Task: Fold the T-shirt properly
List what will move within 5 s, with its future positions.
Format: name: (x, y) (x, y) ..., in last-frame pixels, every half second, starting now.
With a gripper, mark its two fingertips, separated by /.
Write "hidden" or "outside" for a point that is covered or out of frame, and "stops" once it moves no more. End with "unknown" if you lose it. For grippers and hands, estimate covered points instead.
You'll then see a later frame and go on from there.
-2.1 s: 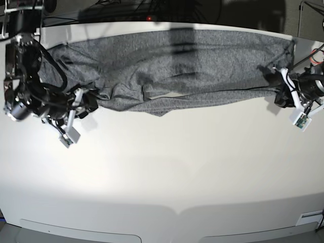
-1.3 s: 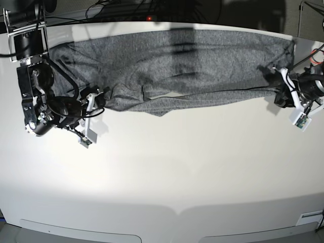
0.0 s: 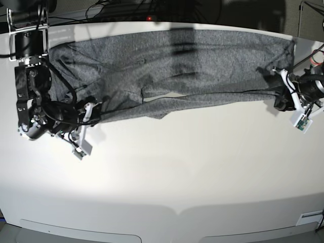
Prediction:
grey T-shirt: (163, 72) (163, 71) (165, 67) (165, 66) (167, 67) (166, 66) (166, 66) (166, 66) (166, 66) (165, 69) (162, 77)
robot's left gripper: (277, 105)/(276, 105) (277, 96)/(277, 96) (271, 64)/(270, 64) (277, 75)/(276, 75) (285, 120)/(284, 120) (266, 74)/(266, 73) (265, 74)/(264, 74) (267, 64)/(266, 63) (267, 65)/(266, 64) (273, 73)/(263, 69) (263, 79)/(254, 75)
robot's right gripper: (101, 123)/(100, 124) (81, 121)/(80, 122) (64, 96)/(64, 96) (62, 79)/(61, 79) (62, 79)/(62, 79) (70, 79)/(70, 79) (80, 68)/(79, 68) (75, 73)/(75, 73) (82, 72)/(76, 76) (93, 86)/(79, 96) (109, 81)/(96, 86)

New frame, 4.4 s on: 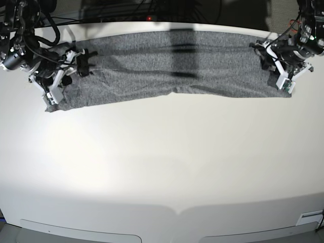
grey T-shirt: (166, 67) (163, 75) (162, 85) (167, 94) (169, 97) stops
robot's left gripper: (273, 71)/(263, 67) (266, 75)/(257, 71) (264, 86)/(255, 84) (265, 108)/(256, 107) (274, 131)/(265, 129) (280, 139)/(261, 134) (302, 127)/(284, 122) (282, 105)/(267, 100) (299, 114)/(285, 112) (292, 97)/(281, 99) (283, 87)/(275, 90)
robot's right gripper: (88, 78)/(74, 87) (109, 75)/(95, 82) (108, 100)/(96, 102) (108, 101)/(97, 103) (108, 114)/(96, 116) (96, 133)/(82, 139) (71, 144)/(56, 149) (83, 112)/(69, 117) (106, 74)/(93, 77) (108, 74)/(97, 78) (106, 75)/(94, 80)

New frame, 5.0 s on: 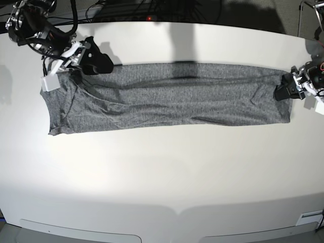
grey T-shirt: (169, 97) (167, 97) (165, 97) (161, 98) (143, 98) (136, 98) stops
robot's left gripper: (283, 88)/(275, 91) (277, 94)/(267, 97) (271, 93)/(270, 93) (271, 114)/(270, 114) (224, 106)/(223, 106) (192, 104)/(191, 103) (176, 99)/(174, 98) (145, 98)/(134, 90) (157, 106)/(147, 97) (156, 110)/(145, 100) (154, 114)/(144, 106)

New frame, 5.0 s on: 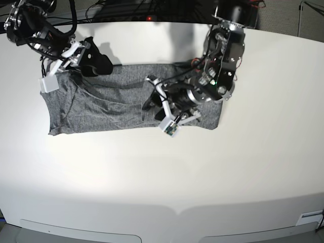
grey T-shirt: (133, 98) (133, 98) (133, 98) (133, 98) (134, 98) (137, 97) (143, 96) (159, 99) (175, 101) (186, 101) (186, 101)
robot's left gripper: (154, 114)/(144, 106) (148, 105)/(138, 97) (140, 136)/(130, 127) (136, 146)/(123, 134) (125, 133)/(115, 117) (133, 149)/(123, 132) (192, 133)/(179, 118) (219, 99)/(206, 86) (243, 104)/(229, 93) (251, 104)/(237, 94) (267, 110)/(254, 100)
robot's right gripper: (105, 77)/(93, 82) (102, 93)/(89, 98) (75, 114)/(60, 120) (41, 113)/(28, 114) (56, 113)/(46, 111) (77, 107)/(69, 106) (80, 107)/(79, 107) (101, 125)/(100, 125) (167, 140)/(166, 141) (205, 130)/(203, 131) (223, 139)/(217, 144)

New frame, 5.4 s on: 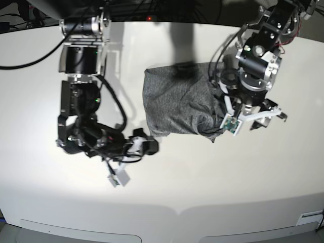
grey T-shirt: (186, 100) (186, 100) (186, 100) (188, 102) (192, 105) (196, 109) (197, 110) (198, 110) (200, 111) (202, 111) (207, 111)
robot's left gripper: (253, 127)/(236, 118) (198, 111)/(181, 100) (194, 106)/(178, 95) (204, 105)/(189, 97) (207, 107)/(192, 99) (201, 123)/(185, 114) (196, 117)/(193, 115) (202, 121)/(201, 120) (208, 121)/(199, 115) (205, 116)/(194, 111) (221, 118)/(210, 115)
robot's right gripper: (168, 154)/(158, 159) (169, 150)/(159, 155) (150, 147)/(140, 152) (143, 146)/(134, 152) (144, 146)/(134, 152) (144, 143)/(135, 148) stops

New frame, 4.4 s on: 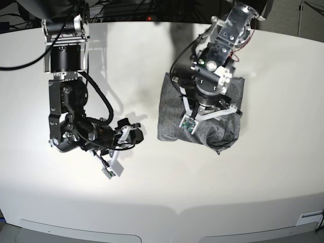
grey T-shirt: (200, 111) (207, 111) (207, 111) (207, 111) (207, 112) (213, 112) (215, 109) (217, 108) (219, 106) stops
robot's left gripper: (207, 118)/(196, 112) (223, 118)/(212, 115) (220, 125)/(209, 121) (217, 124)/(216, 124) (246, 123)/(246, 122) (266, 111)/(266, 110) (265, 112)/(265, 112) (275, 105)/(275, 105) (275, 103)/(273, 102) (271, 105)/(257, 104) (244, 82)/(231, 79)
robot's right gripper: (144, 142)/(134, 148) (143, 141)/(134, 147) (143, 141)/(134, 147) (143, 141)/(134, 147) (143, 141)/(134, 147) (143, 141)/(134, 147) (147, 143)/(138, 149) (146, 143)/(137, 149) (149, 145)/(141, 150) (169, 173)/(159, 178) (209, 139)/(201, 146)

